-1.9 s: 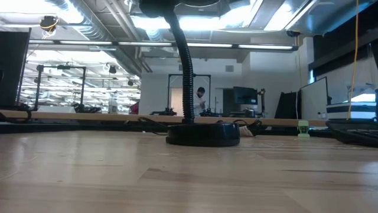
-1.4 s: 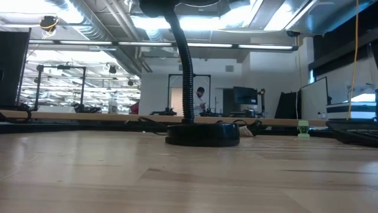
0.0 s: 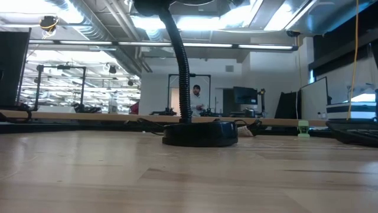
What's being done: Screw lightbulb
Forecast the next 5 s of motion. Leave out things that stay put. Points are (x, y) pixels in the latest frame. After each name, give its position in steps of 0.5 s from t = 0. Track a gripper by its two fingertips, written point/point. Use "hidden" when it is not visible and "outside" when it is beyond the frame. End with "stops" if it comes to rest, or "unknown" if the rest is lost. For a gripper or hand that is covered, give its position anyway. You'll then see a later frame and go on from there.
right gripper: outside outside outside outside outside outside (233, 17)/(235, 28) (233, 20)/(236, 31) (233, 24)/(236, 34) stops

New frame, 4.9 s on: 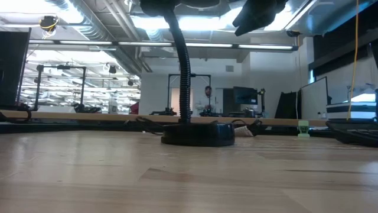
left gripper: outside outside (100, 0)/(81, 12) (93, 26)/(66, 44) (94, 39)/(66, 62) (97, 44)/(74, 72) stops
right gripper: (233, 24)/(236, 34) (239, 26)/(241, 38) (252, 14)/(283, 25) (265, 35)/(294, 52) (279, 48)/(306, 71) (289, 48)/(315, 79) (298, 54)/(321, 83) (309, 46)/(322, 79) stops

